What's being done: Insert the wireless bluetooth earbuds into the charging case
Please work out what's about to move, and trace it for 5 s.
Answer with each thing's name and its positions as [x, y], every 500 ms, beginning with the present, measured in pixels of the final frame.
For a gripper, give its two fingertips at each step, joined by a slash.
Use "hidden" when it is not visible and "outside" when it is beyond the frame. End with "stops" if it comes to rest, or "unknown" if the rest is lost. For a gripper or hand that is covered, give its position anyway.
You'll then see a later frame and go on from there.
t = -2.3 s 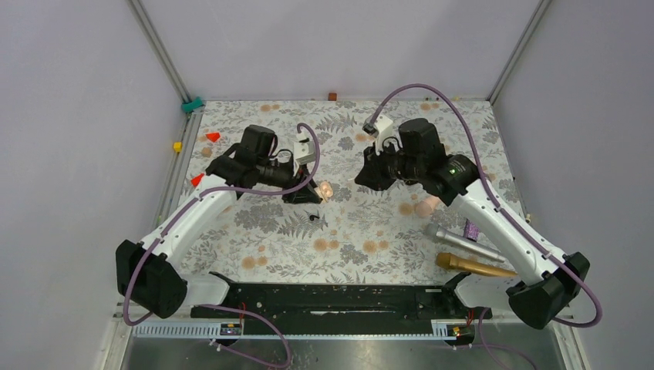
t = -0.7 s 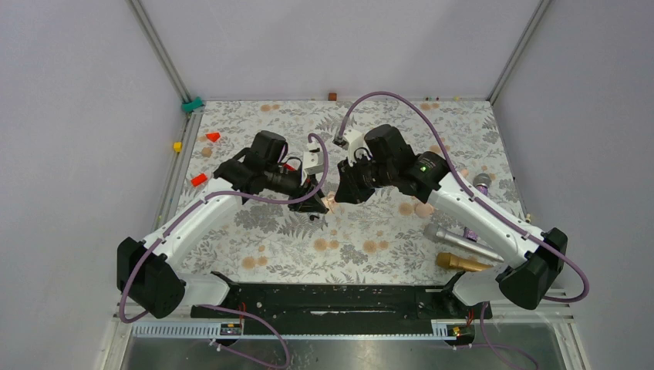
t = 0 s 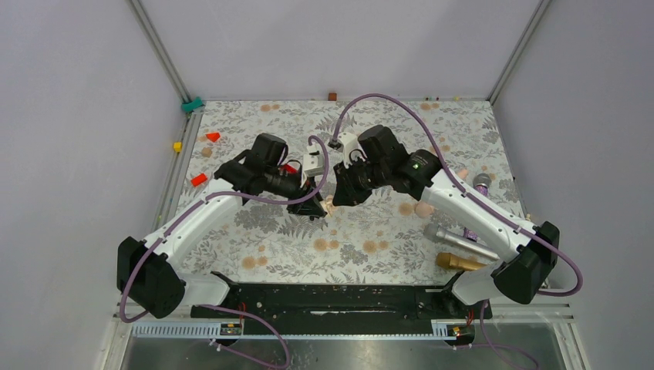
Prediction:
pink charging case: [328, 205] [328, 208] [328, 211] [333, 218] [307, 200] [284, 187] [284, 189] [283, 189] [284, 190] [286, 191] [285, 186]
pale wireless earbud: hidden hidden hidden [373, 274] [396, 300] [404, 303] hidden hidden hidden hidden hidden
robot's left gripper: [327, 208]/[327, 214] [327, 213]/[327, 218] [326, 214]/[326, 219] [331, 219]/[330, 225] [309, 195]/[309, 200] [282, 193]/[284, 198] [281, 193]/[282, 198] [280, 194]/[282, 199] [281, 194]/[283, 199] [284, 196]/[285, 201] [282, 189]/[285, 194]
robot's right gripper: [333, 202]/[335, 201] [333, 204]/[335, 202] [332, 206]/[334, 204] [325, 200]/[327, 198] [366, 197]/[374, 182] [410, 281]/[399, 258] [408, 300]/[388, 285] [405, 304]/[386, 294] [403, 307]/[395, 303] [380, 284]/[376, 280] [346, 229]/[344, 225]

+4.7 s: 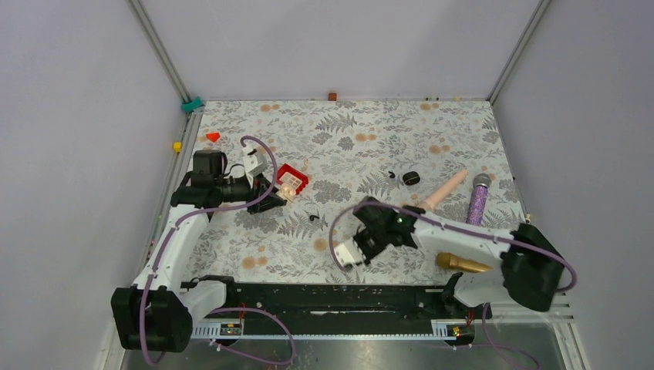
pink charging case: [287, 191] [284, 182] [283, 182] [283, 182] [283, 182] [283, 182] [283, 182] [283, 182] [283, 182] [291, 186] [305, 188]
robot's left gripper: [284, 196]/[286, 201] [281, 186]/[284, 190] [281, 185]/[283, 190] [281, 185]/[283, 190] [281, 185]/[283, 190] [281, 185]/[283, 190] [281, 185]/[283, 190] [280, 185]/[283, 190] [280, 185]/[283, 190] [281, 186]/[284, 190] [302, 191]/[304, 196]
robot's right gripper: [360, 252]/[357, 247] [344, 224]/[343, 220] [350, 218]/[343, 201] [346, 207]/[341, 191] [352, 207]/[346, 192] [350, 217]/[342, 206] [347, 216]/[339, 208] [347, 215]/[340, 210] [347, 216]/[340, 212] [345, 220]/[342, 217] [354, 200]/[353, 194]

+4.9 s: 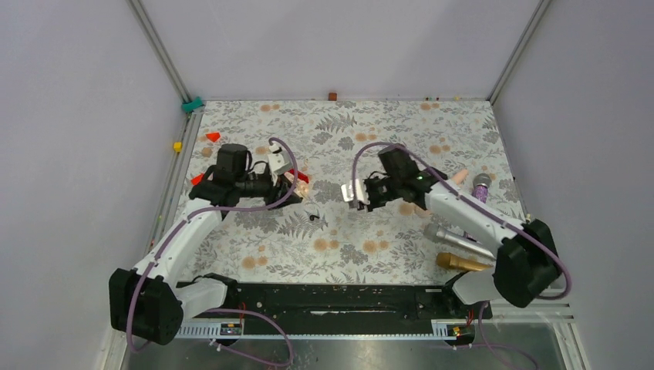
pink charging case: [300, 188] [339, 189] [349, 185] [348, 183] [345, 183] [345, 187] [344, 191] stops
pale wireless earbud: hidden [359, 176] [360, 171] [356, 175] [350, 181] [348, 184] [346, 186] [344, 190] stops
robot's left gripper: [300, 193]/[301, 198] [335, 191]/[336, 196] [346, 189]/[347, 193] [348, 185]/[347, 190] [348, 186]/[348, 192] [348, 191]/[348, 196] [347, 192]/[346, 198] stops
robot's right gripper: [353, 204]/[351, 198] [357, 178]/[357, 173] [359, 173]/[359, 169] [363, 167]/[363, 163] [349, 184]/[349, 179] [346, 186]/[347, 181] [345, 189]/[346, 184] [343, 193]/[343, 186] [342, 196]/[341, 185] [342, 194]/[340, 177] [350, 195]/[343, 161]

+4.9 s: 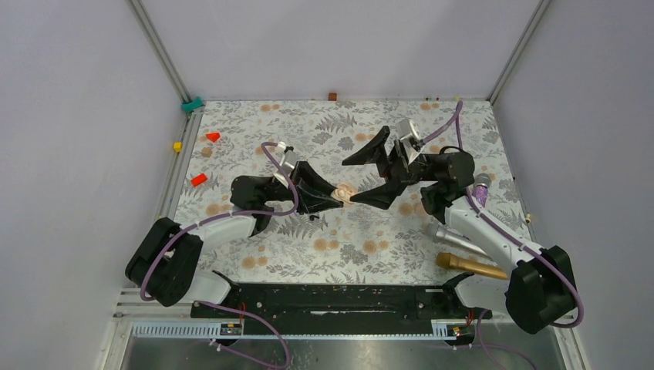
pink charging case: [343, 193] [344, 190] [344, 187] [345, 187] [345, 189] [333, 176] [300, 153] [275, 149] [249, 144] [243, 145] [243, 145]
pale wireless earbud: [341, 194] [342, 191] [342, 188] [343, 188] [343, 190] [331, 178] [300, 156] [275, 152] [250, 147] [244, 148] [244, 148]
robot's left gripper: [345, 195]/[344, 202] [347, 190]/[345, 196] [347, 188]/[346, 194] [347, 188]/[346, 193] [347, 190]/[346, 195] [344, 189]/[343, 194] [287, 144]/[289, 150] [242, 143]/[246, 147] stops
robot's right gripper: [350, 196]/[343, 162] [346, 182]/[345, 154] [343, 184]/[345, 157] [342, 181]/[344, 154] [342, 180]/[345, 153] [347, 177]/[350, 149] [359, 139]/[378, 118] [326, 136]/[347, 124] [308, 149]/[322, 134] [300, 155]/[308, 135] [307, 158]/[312, 137]

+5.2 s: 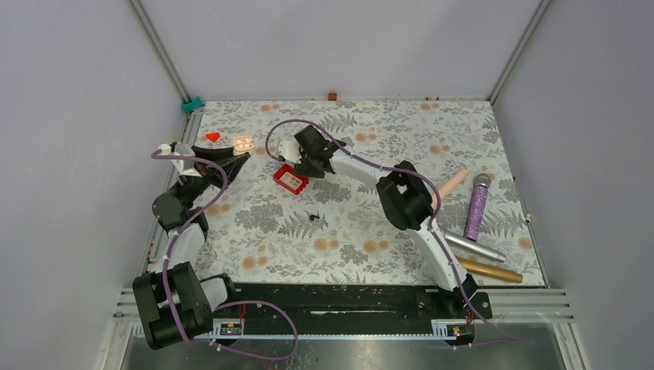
pale wireless earbud: hidden hidden [318, 174] hidden hidden hidden hidden [355, 198] hidden hidden hidden
robot's right gripper: [317, 170]/[320, 149] [318, 177]/[323, 155] [312, 157]/[319, 137] [316, 157]/[314, 134] [332, 160]/[324, 138] [343, 168]/[335, 146] [356, 186]/[354, 163] [374, 169]/[388, 145] [371, 204]/[370, 177] [363, 201]/[359, 182] [360, 200]/[353, 185]

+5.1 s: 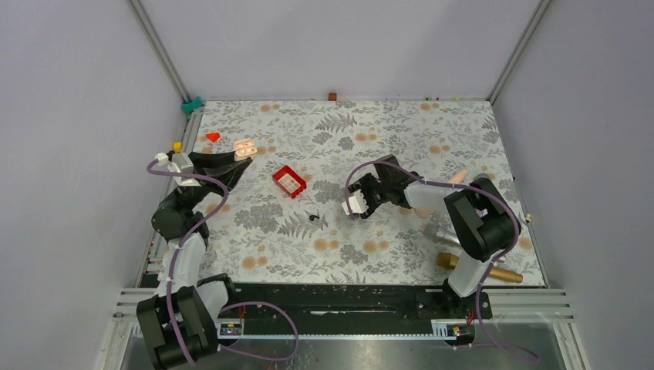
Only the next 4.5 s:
pink charging case: [244, 149] [244, 149] [248, 151] [280, 163] [312, 176] [326, 187] [336, 197] [338, 201] stops
pale wireless earbud: [245, 152] [245, 152] [249, 154] [280, 166] [312, 178] [325, 189] [334, 199] hidden hidden hidden
robot's left gripper: [245, 151]/[249, 156] [245, 151]/[249, 156] [245, 151]/[249, 156] [261, 156]/[264, 162] [311, 175]/[312, 180] [333, 198]/[334, 203] [337, 203]/[337, 208] stops
robot's right gripper: [359, 201]/[352, 186] [356, 199]/[351, 190] [355, 195]/[353, 191] [359, 189]/[358, 185] [372, 186]/[372, 182] [370, 195]/[369, 191] [361, 199]/[361, 195] [357, 210]/[356, 206] stops

